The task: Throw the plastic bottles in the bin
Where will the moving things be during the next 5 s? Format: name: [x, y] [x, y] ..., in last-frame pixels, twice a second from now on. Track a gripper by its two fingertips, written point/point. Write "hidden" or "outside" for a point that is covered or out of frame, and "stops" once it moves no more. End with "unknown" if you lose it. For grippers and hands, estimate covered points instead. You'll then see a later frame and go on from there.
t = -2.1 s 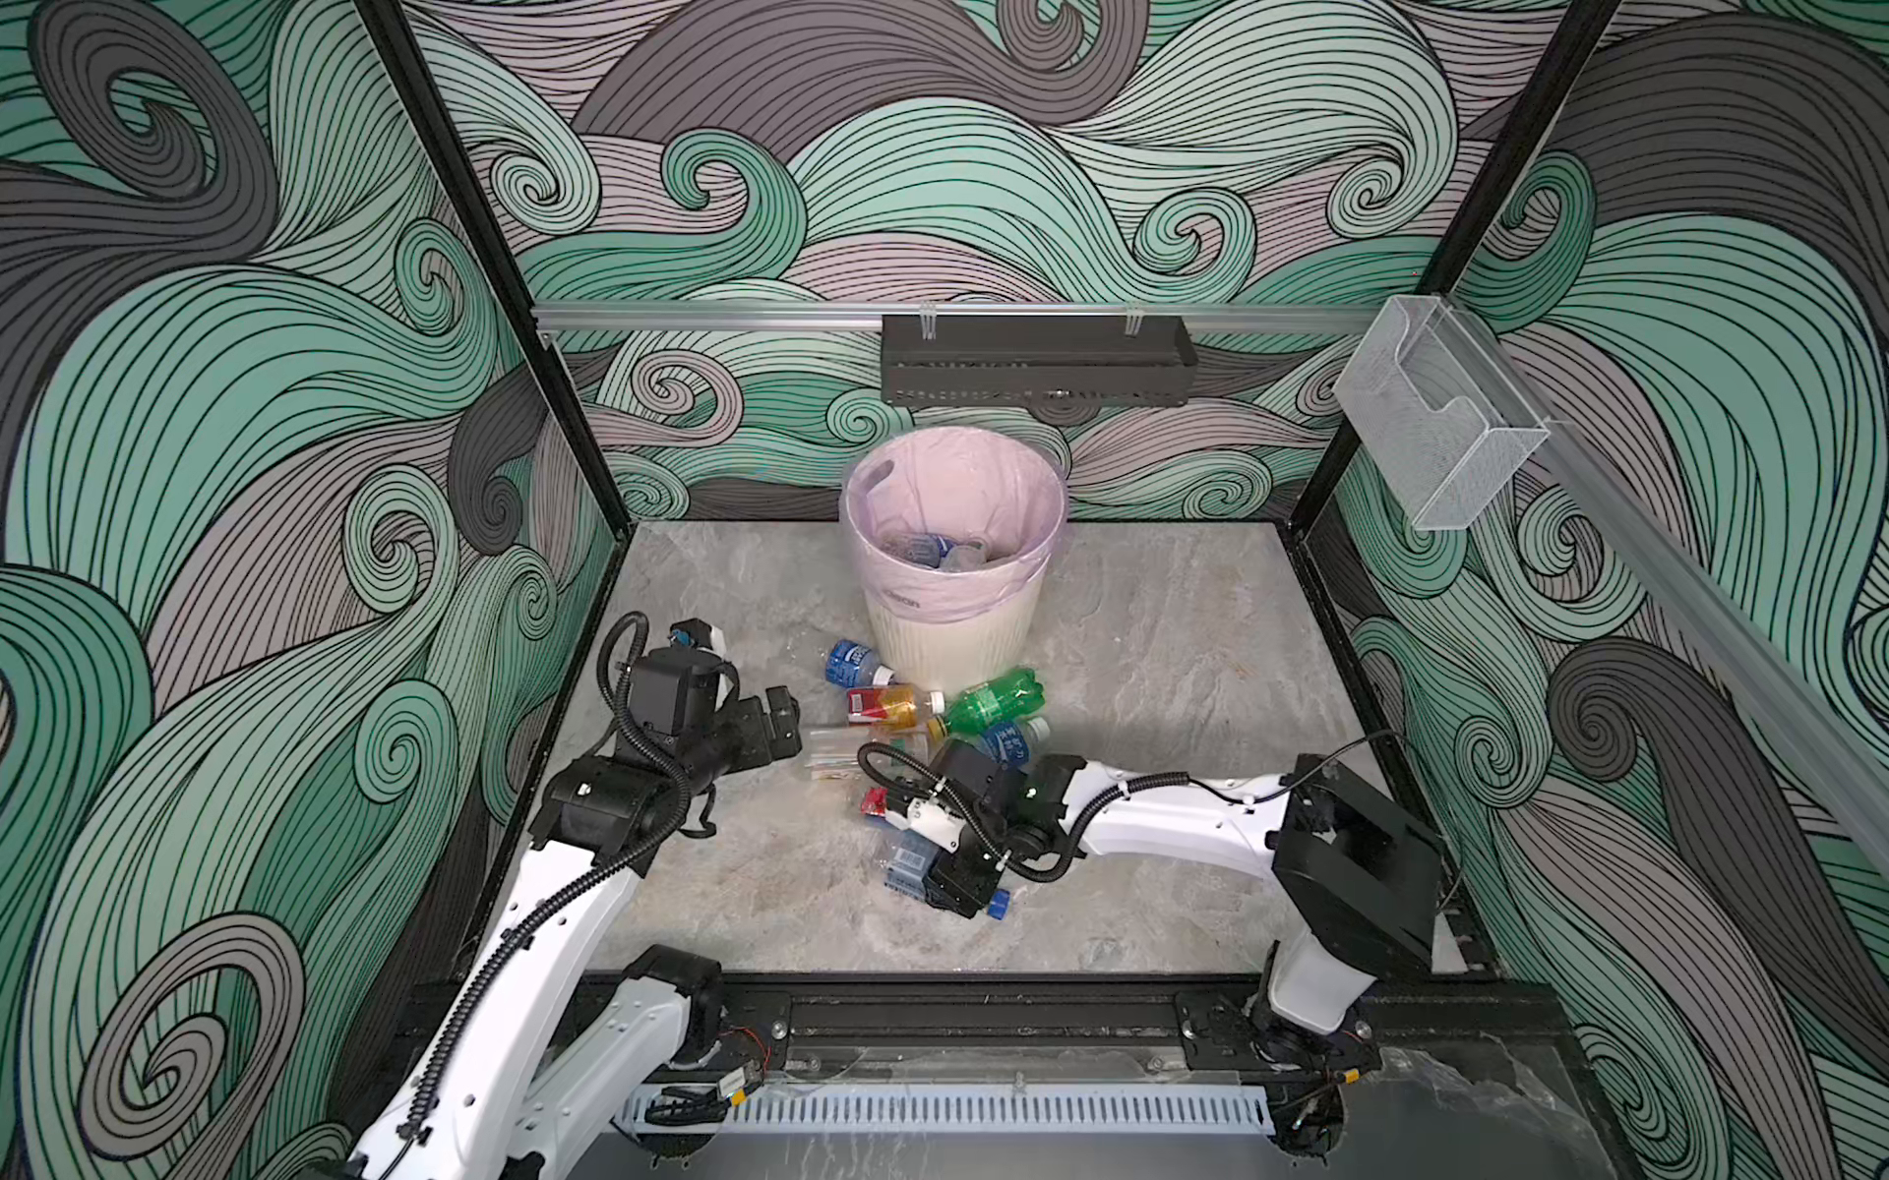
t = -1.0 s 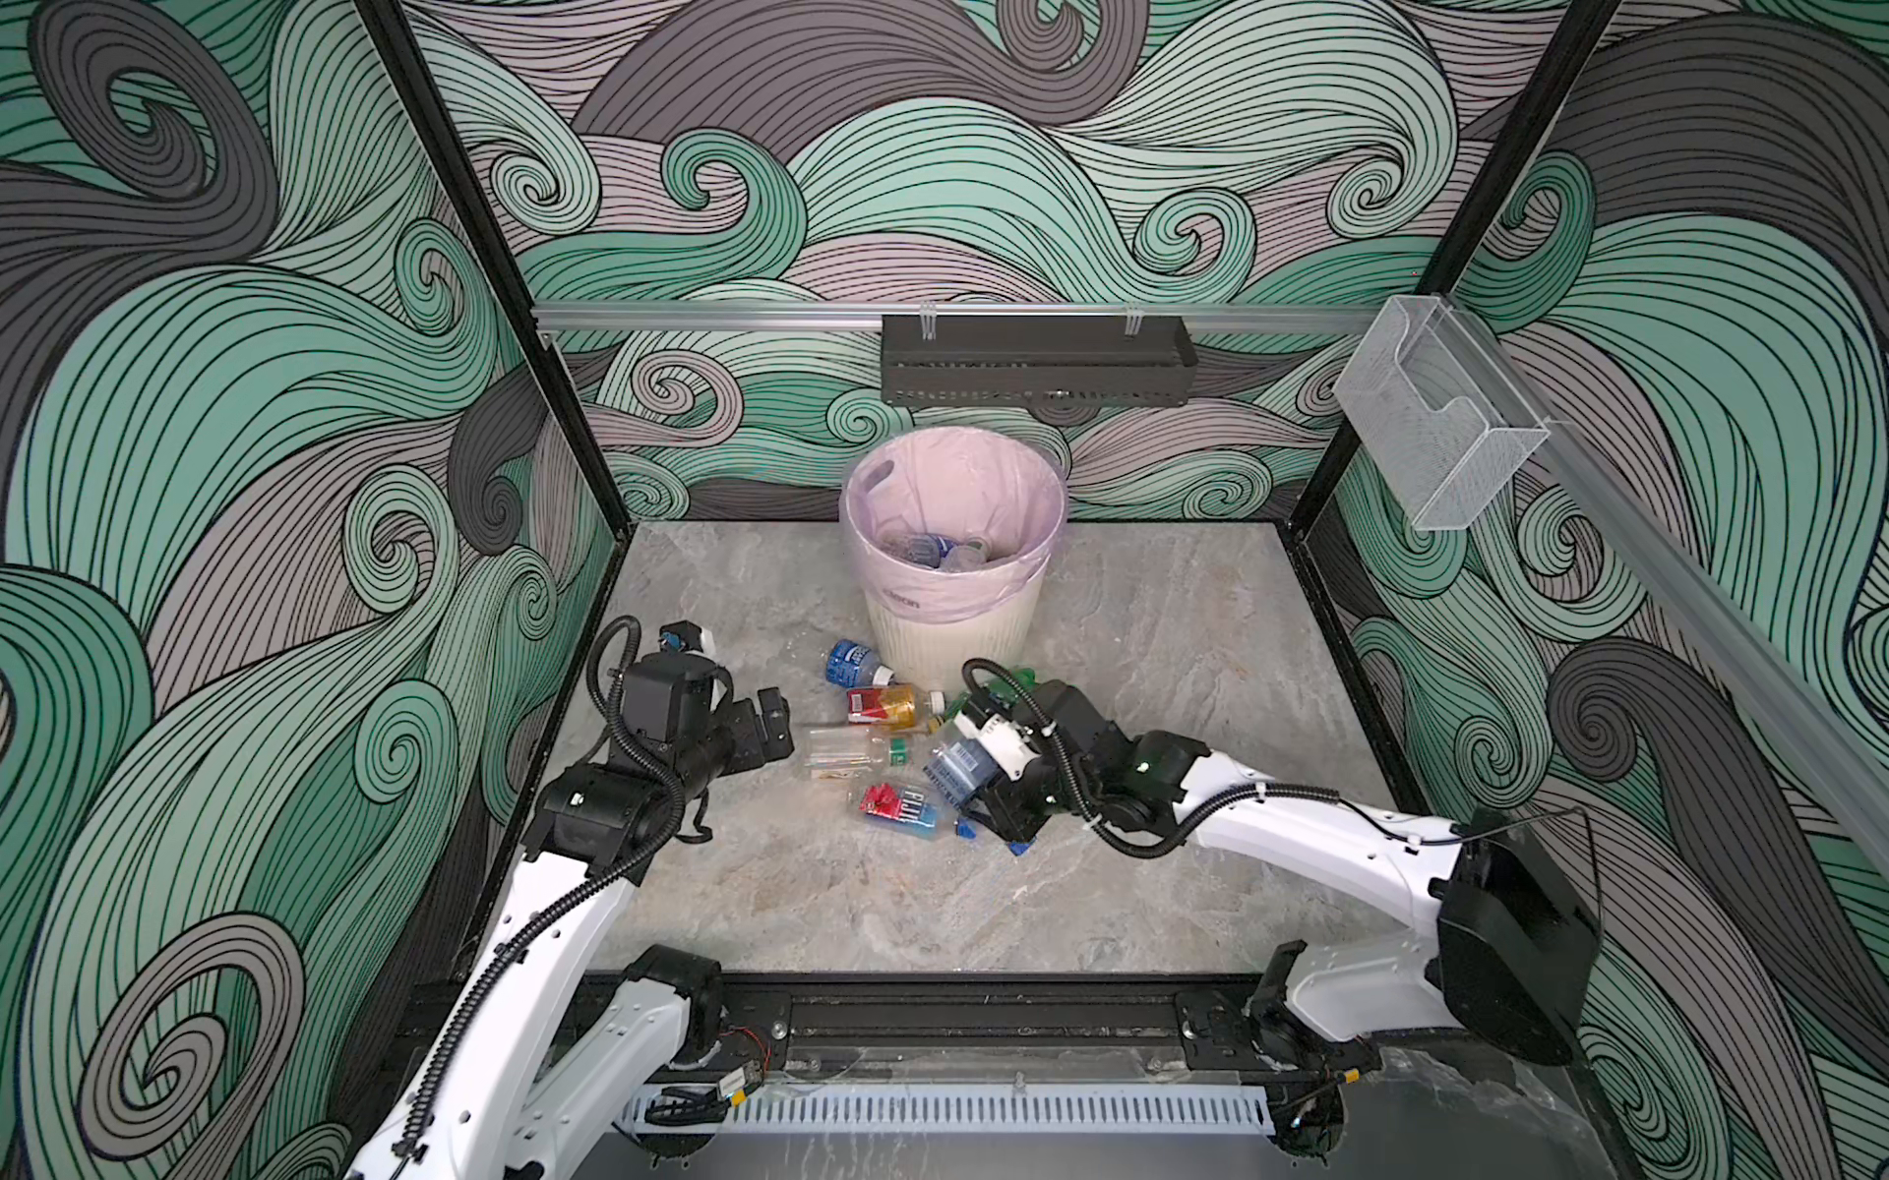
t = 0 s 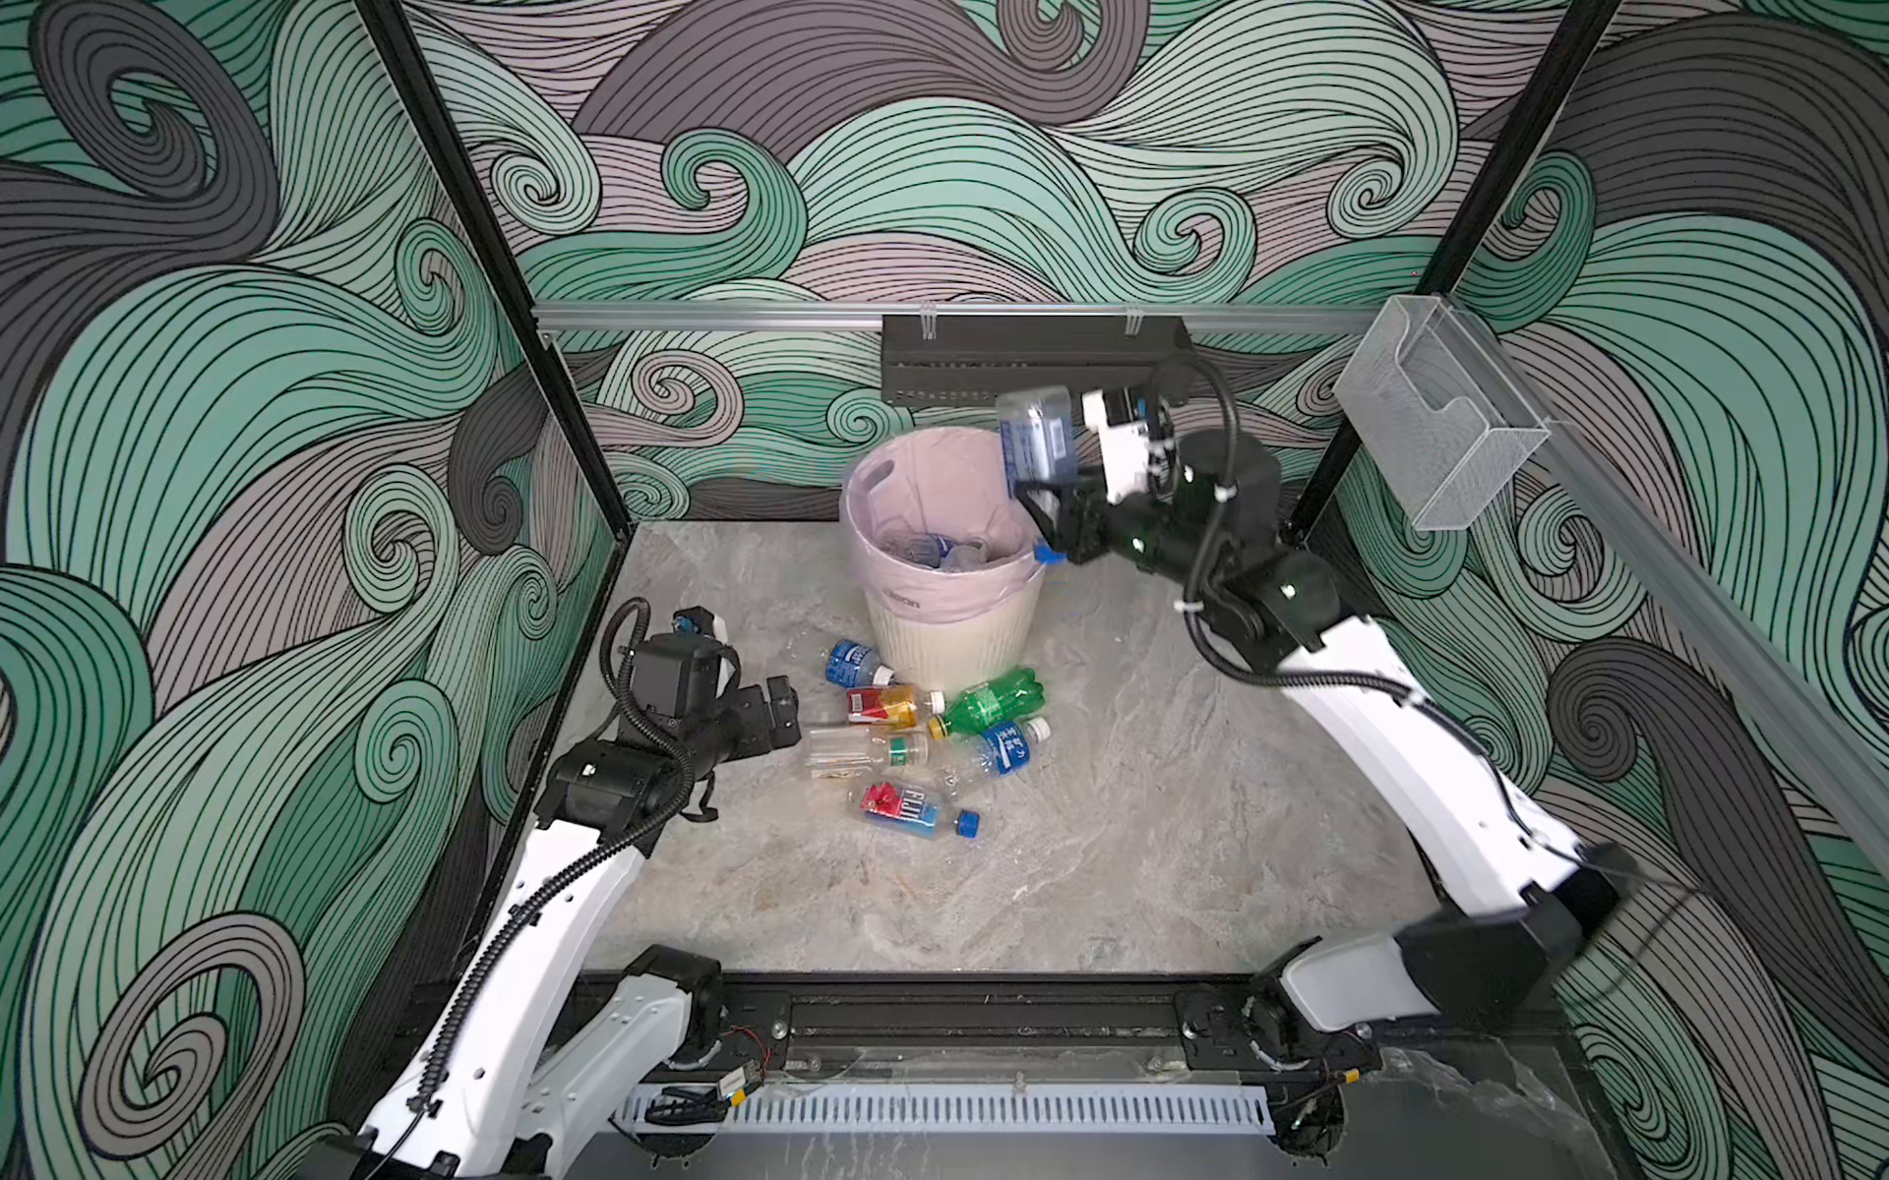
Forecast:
clear bottle with blue cap: [1039, 469] [956, 507] stops
clear bottle with green neck band: [865, 749] [865, 749] [865, 749] [865, 749] [865, 749] [861, 750] [857, 754] [840, 732] [810, 698] [848, 565] [929, 455]
robot's left gripper: [714, 713]/[794, 696] [734, 686]/[813, 681] [774, 701]/[836, 707] [789, 705]/[843, 732] [824, 720]/[864, 764] [829, 724]/[863, 765] [834, 744]/[858, 773] [821, 739]/[848, 767] [774, 725]/[813, 738] [801, 582]/[847, 591] [882, 484]/[946, 501]
robot's right gripper: [1019, 486]/[1053, 475] [981, 545]/[1038, 531] [1067, 616]/[1134, 601] [1089, 667]/[1157, 654] [1103, 677]/[1173, 665] [1102, 676]/[1172, 664] [1099, 668]/[1168, 656] [1098, 666]/[1167, 653] [1089, 679]/[1156, 666] [1088, 681]/[1155, 667] [1069, 718]/[1127, 695]

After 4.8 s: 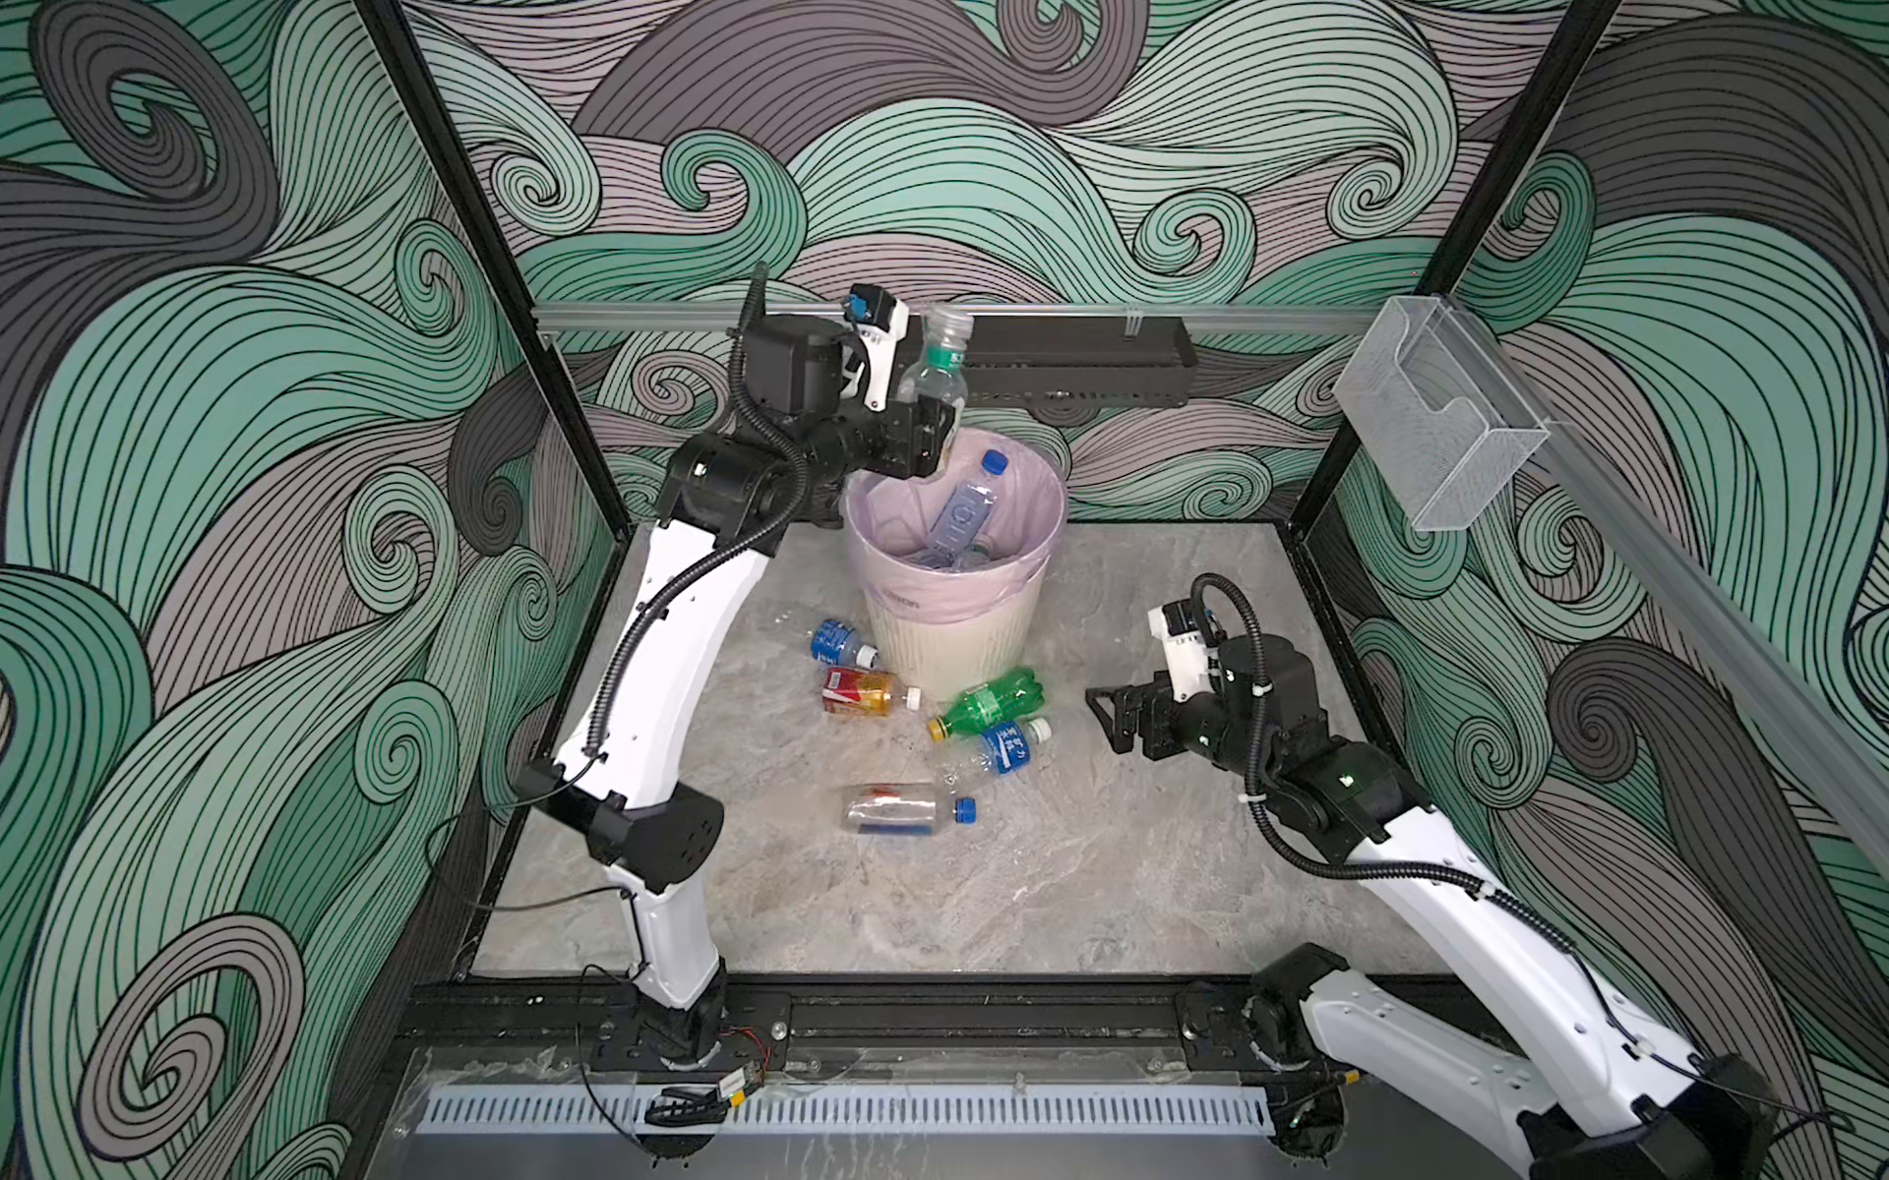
clear bottle with green neck band: [930, 395] [927, 546] hidden hidden hidden hidden hidden hidden hidden hidden hidden
square bottle with red flower label: [906, 805] [906, 805] [906, 805] [907, 808] [909, 818] [928, 810] [1023, 757] [1061, 663] [973, 468] [927, 537] [927, 537]
robot's left gripper: [889, 401]/[952, 416] [773, 568]/[852, 585] [699, 713]/[781, 716] [692, 723]/[775, 724] [694, 725]/[777, 727] [695, 727]/[777, 730] [701, 725]/[782, 731] [708, 718]/[788, 725] [717, 716]/[796, 718] [758, 714]/[828, 728] [868, 709]/[923, 742]
robot's right gripper: [1088, 695]/[1153, 679] [1029, 744]/[1078, 709] [937, 795]/[977, 746] [872, 837]/[907, 781] [880, 854]/[912, 805] [889, 832]/[910, 804] [991, 745]/[1017, 735] [1048, 684]/[1074, 679] [952, 436]/[1011, 423] [1047, 536]/[1122, 511] [1136, 686]/[1208, 693]

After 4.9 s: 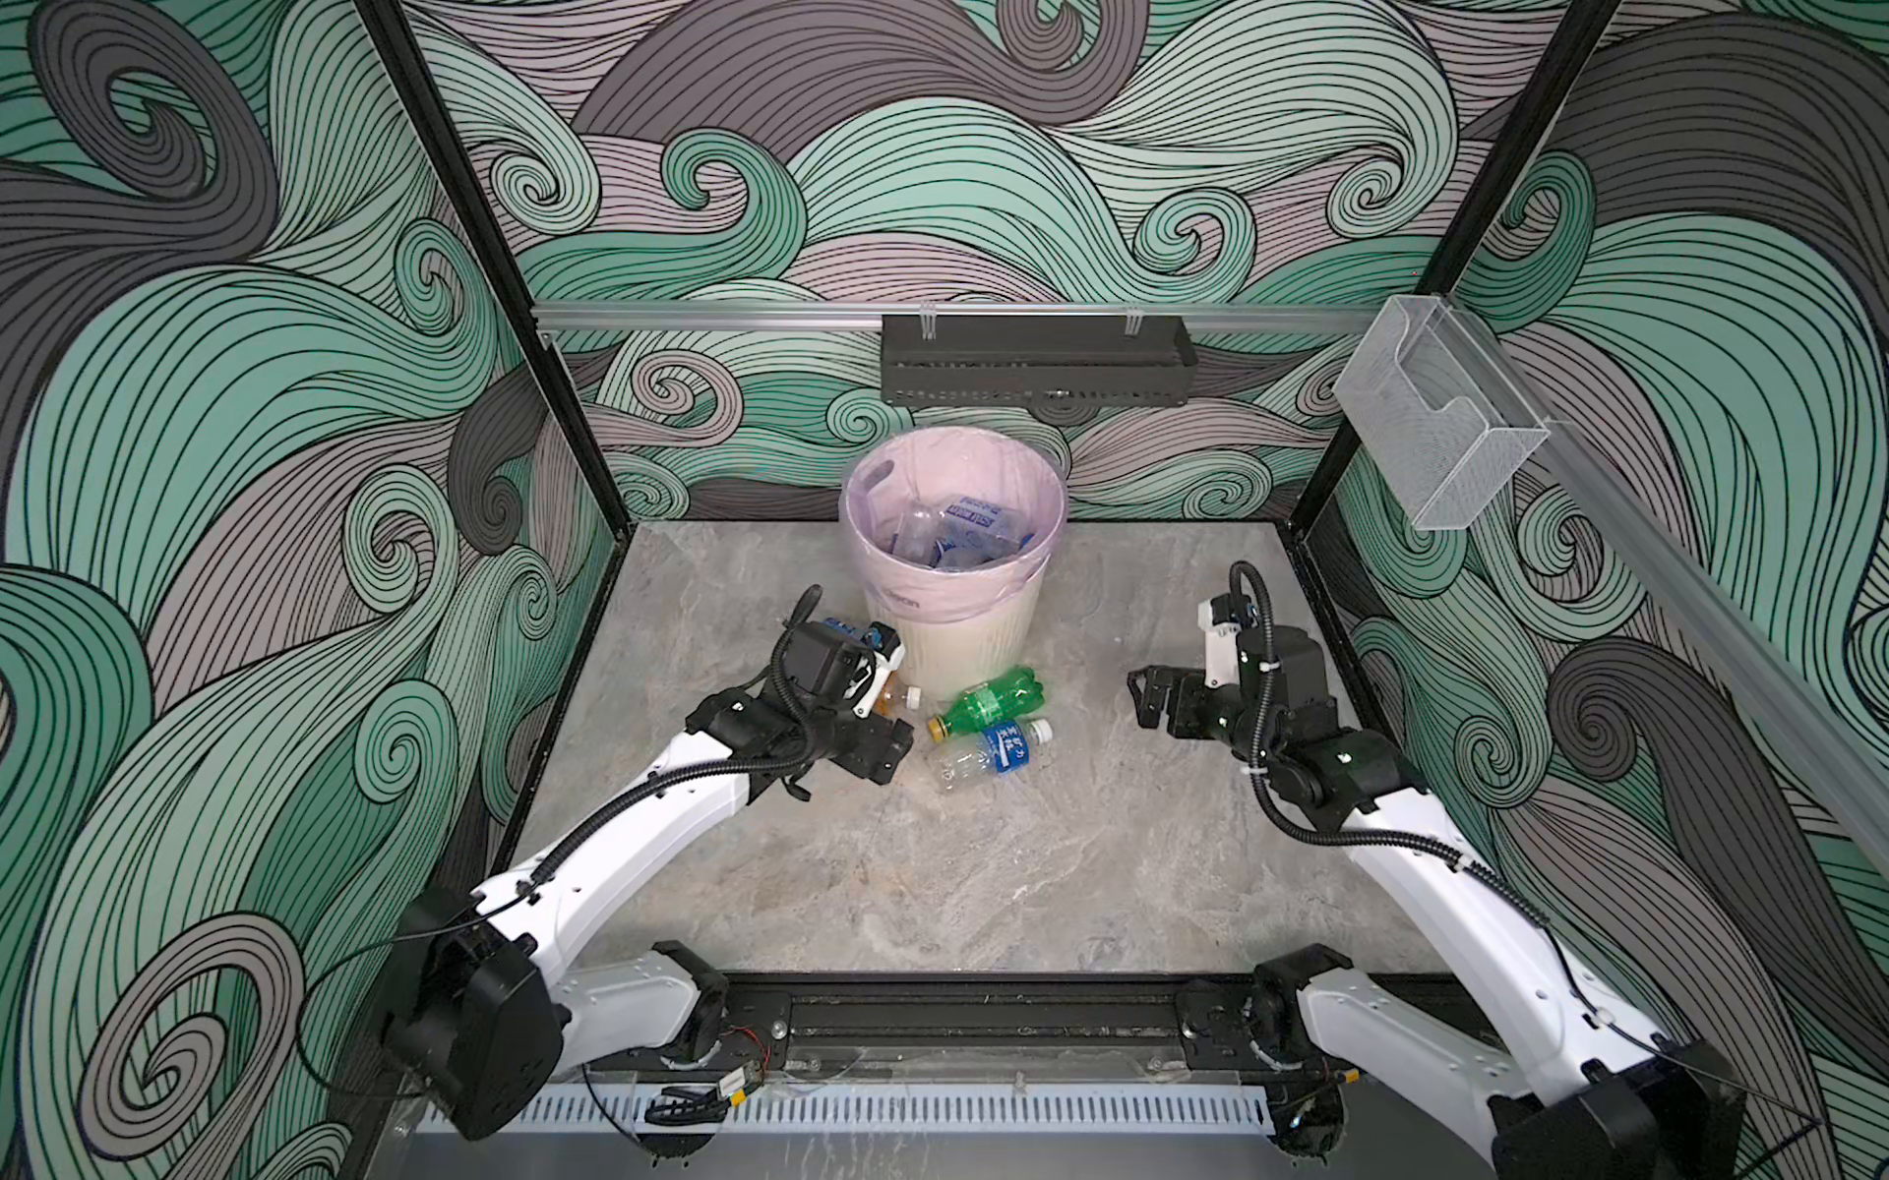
blue-label bottle with white cap: [992, 755] [992, 755] [1002, 760] [1007, 758] [1020, 748] [1028, 666] [988, 500] [958, 528] [944, 543] stops
robot's left gripper: [856, 712]/[912, 744] [933, 735]/[980, 772] [948, 753]/[990, 789] [963, 767]/[992, 793] [967, 772]/[996, 800] [993, 680]/[1023, 709] [941, 491]/[996, 510] [871, 538]/[943, 560] [783, 667]/[857, 685] [757, 743]/[828, 754] [759, 743]/[832, 755]
robot's right gripper: [1131, 678]/[1204, 683] [1141, 679]/[1212, 690] [1143, 680]/[1214, 691] [1142, 683]/[1213, 694] [1142, 683]/[1213, 694] [1143, 685]/[1213, 695] [1140, 685]/[1210, 695] [1099, 698]/[1157, 692] [1027, 703]/[1086, 709] [1002, 698]/[1061, 716] [992, 688]/[1044, 707]

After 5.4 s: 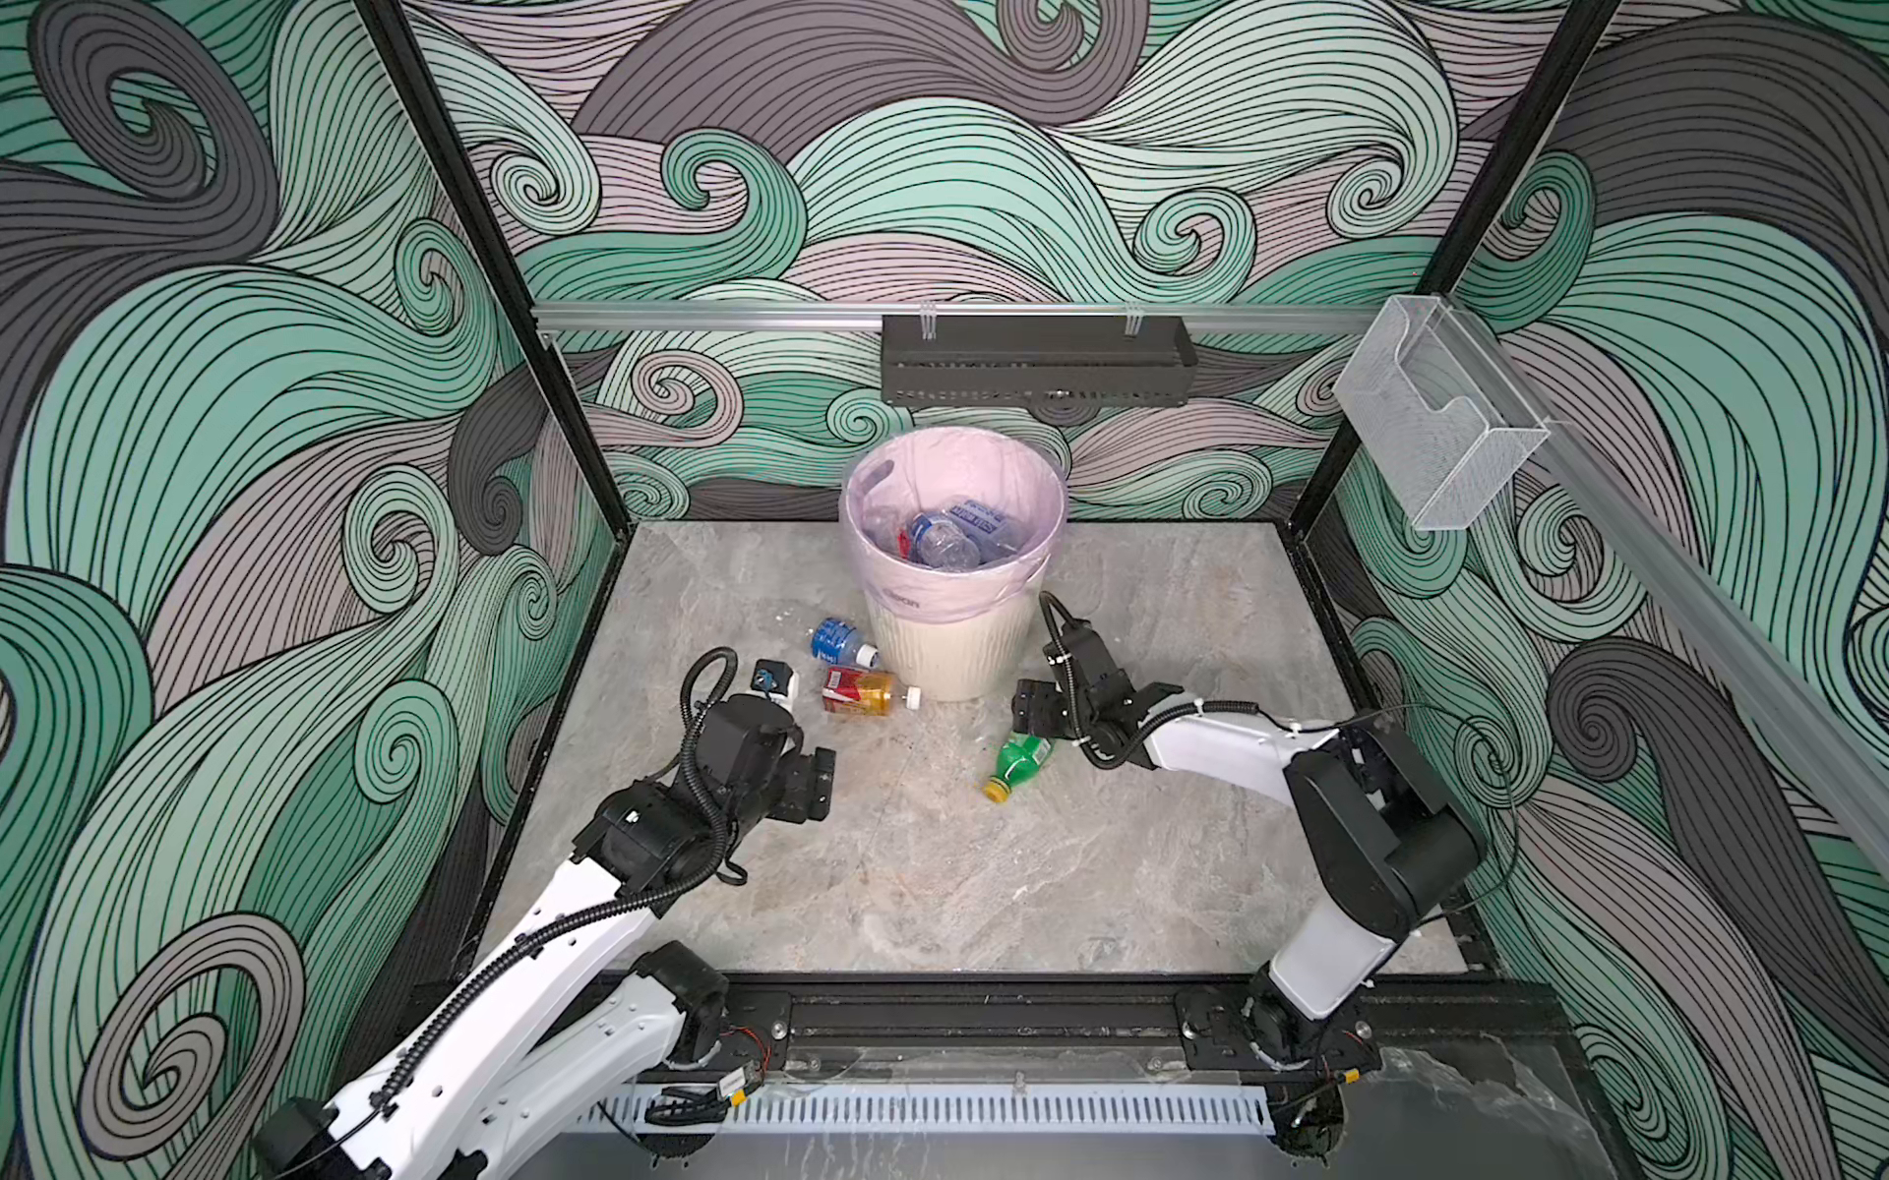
green bottle with yellow cap: [1027, 749] [1049, 764] [1056, 765] [1057, 755] [1072, 713] [1043, 645] [941, 545] [948, 558] hidden hidden hidden
robot's left gripper: [759, 747]/[831, 759] [767, 745]/[838, 757] [766, 745]/[837, 758] [769, 743]/[839, 757] [771, 742]/[841, 755] [780, 729]/[849, 741] [789, 723]/[857, 738] [814, 691]/[870, 726] [829, 686]/[869, 731] [832, 670]/[867, 716] [845, 691]/[877, 734]
robot's right gripper: [1015, 704]/[1071, 711] [1032, 737]/[1094, 741] [1025, 750]/[1075, 756] [1029, 749]/[1064, 750] [1038, 687]/[1073, 682] [1028, 594]/[1063, 584] [949, 488]/[1008, 475] [1044, 561]/[1109, 542] [1090, 604]/[1153, 590] [1094, 619]/[1155, 609] [1101, 632]/[1160, 622]

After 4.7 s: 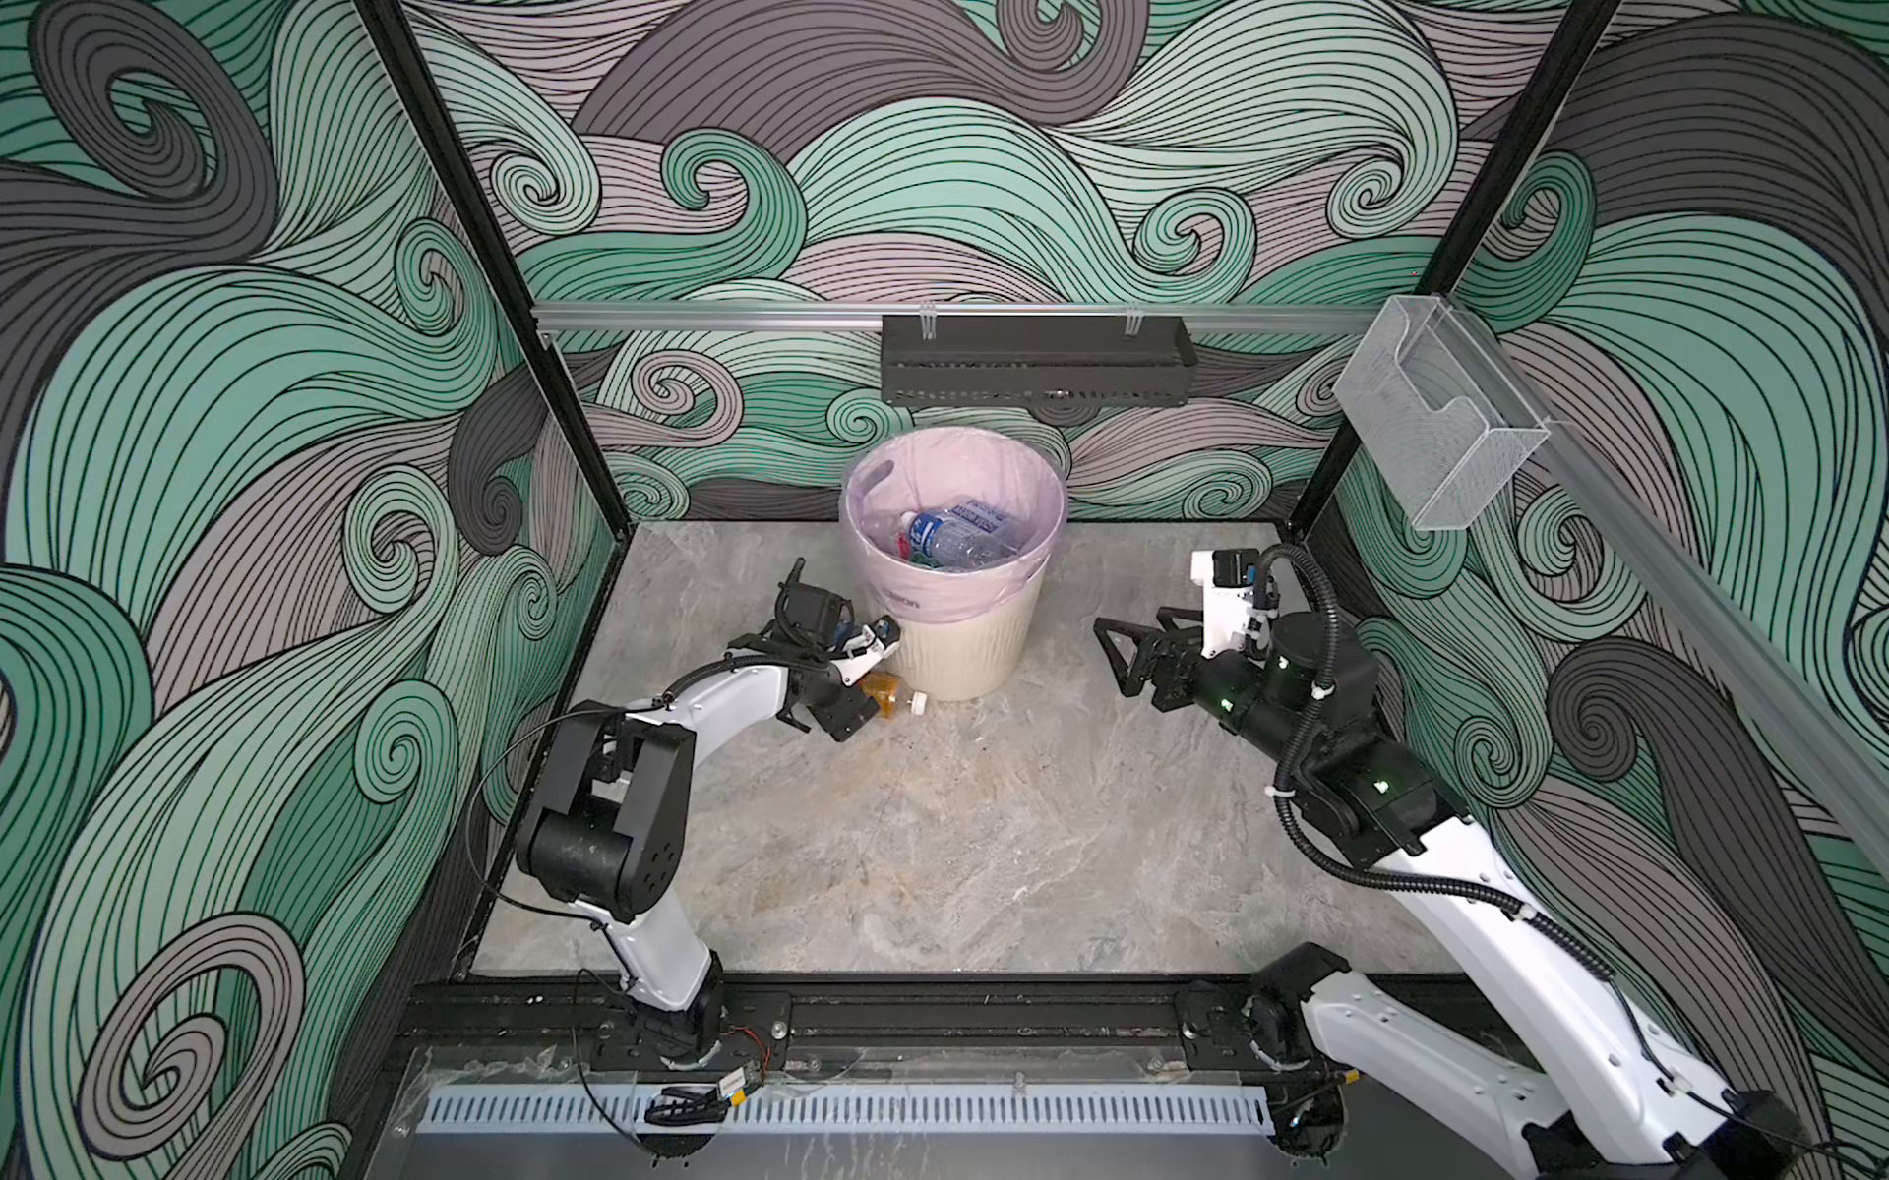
bottle with orange and red label: [874, 693] [906, 705] [915, 735] [921, 747] [921, 749] [929, 750] [942, 751] [924, 742] [883, 712] [859, 646] [965, 504]
robot's left gripper: [836, 672]/[870, 717] [855, 712]/[888, 754] [868, 703]/[905, 744] [880, 712]/[915, 750] [891, 714]/[932, 749] [906, 734]/[949, 768] [916, 761]/[948, 789] [898, 754]/[930, 777] [850, 718]/[891, 738] [829, 641]/[879, 660] [889, 463]/[963, 489]

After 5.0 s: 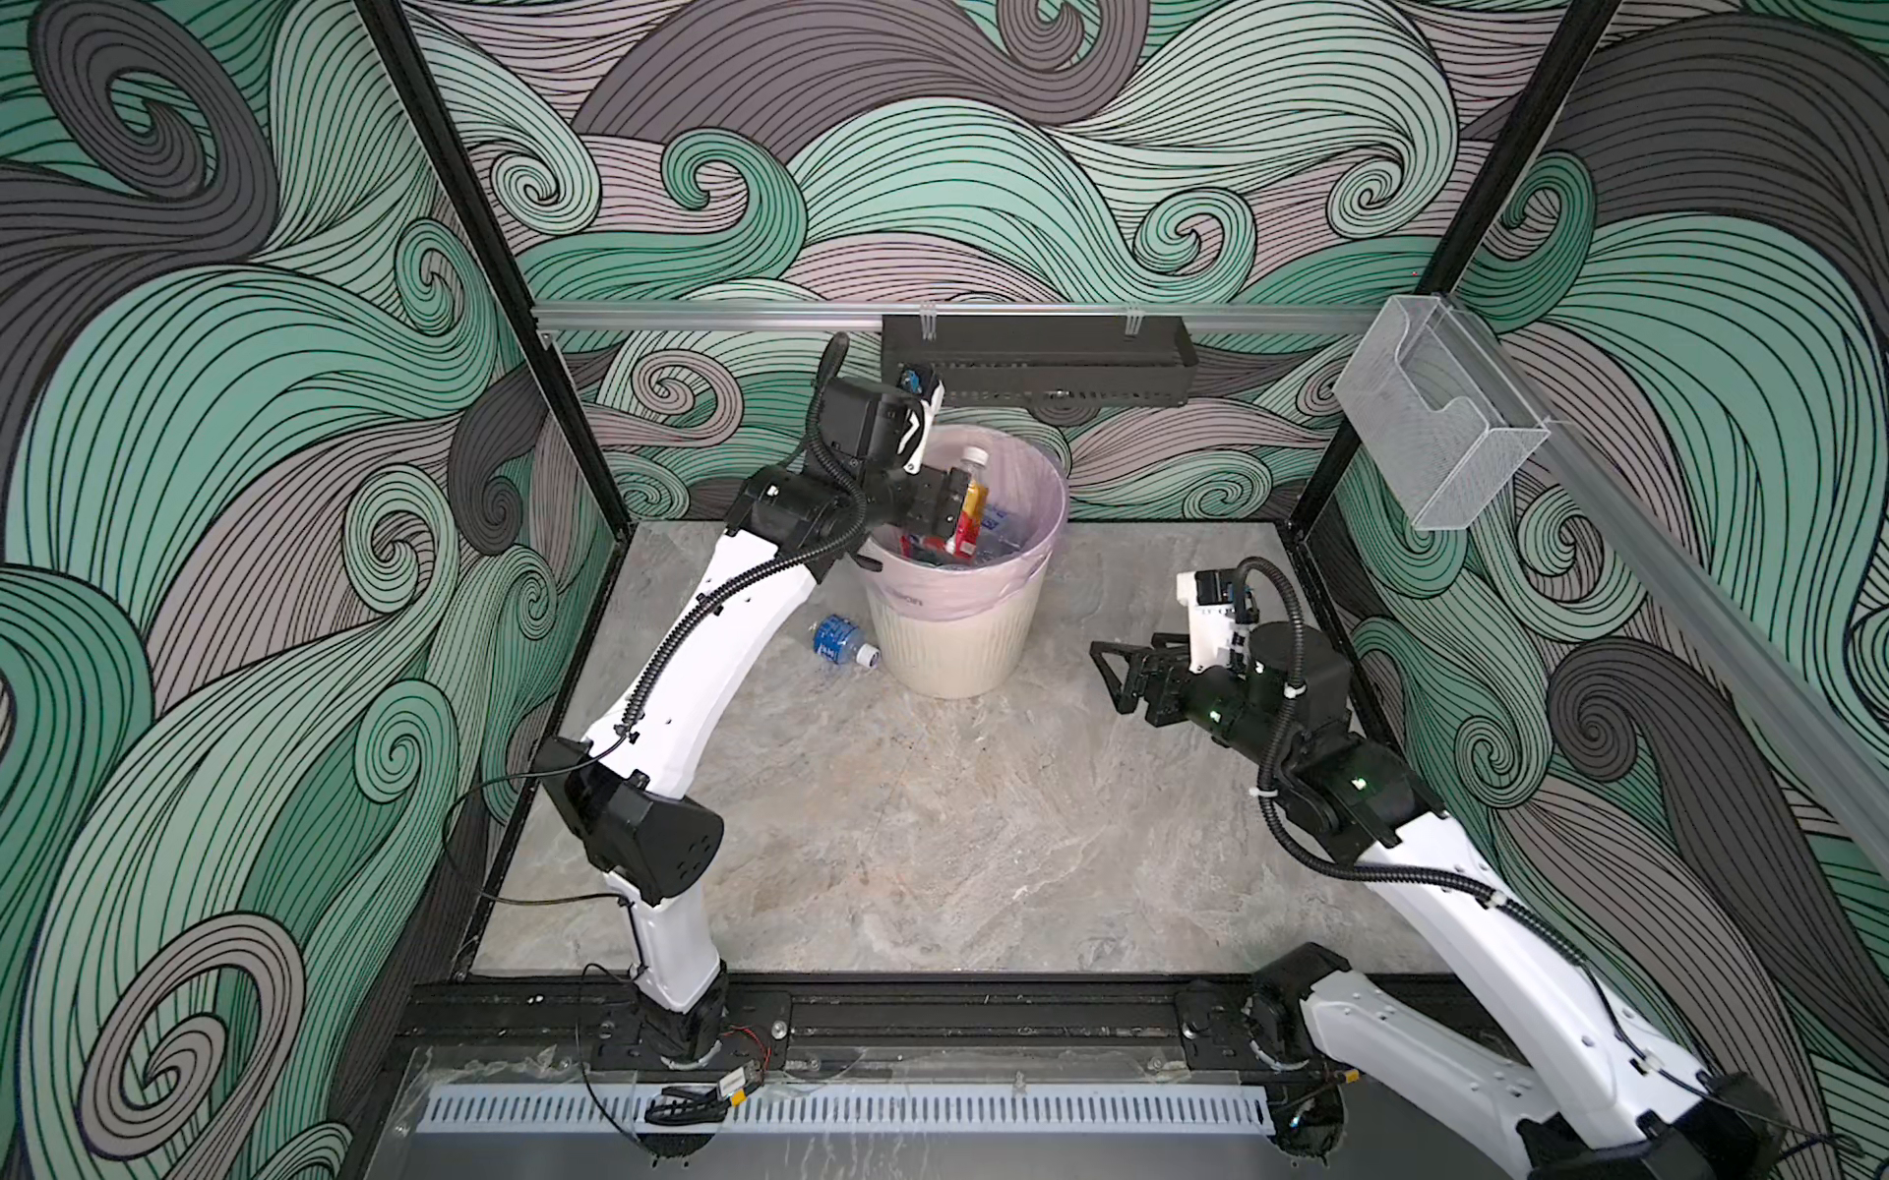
bottle with orange and red label: [965, 504] [1004, 522] stops
blue-label bottle with white cap: [823, 637] [823, 637] [823, 637] [823, 637] [823, 637] [822, 641] [815, 657] [800, 684] [783, 687] [772, 709] [807, 729]
robot's left gripper: [889, 463]/[963, 489] [752, 540]/[841, 557] [723, 605]/[804, 586] [744, 648]/[798, 599] [781, 653]/[821, 601] [795, 653]/[833, 604] [795, 675]/[827, 635] [783, 696]/[812, 666] [762, 679]/[797, 655] [755, 691]/[796, 679] [813, 737]/[854, 745]
robot's right gripper: [1094, 647]/[1152, 640] [1085, 661]/[1143, 654] [1085, 658]/[1142, 652] [1088, 660]/[1146, 653] [1091, 663]/[1148, 656] [1095, 676]/[1154, 669] [1094, 678]/[1155, 671] [1091, 678]/[1151, 672] [1085, 677]/[1145, 672] [1076, 672]/[1134, 668] [1065, 672]/[1120, 670]

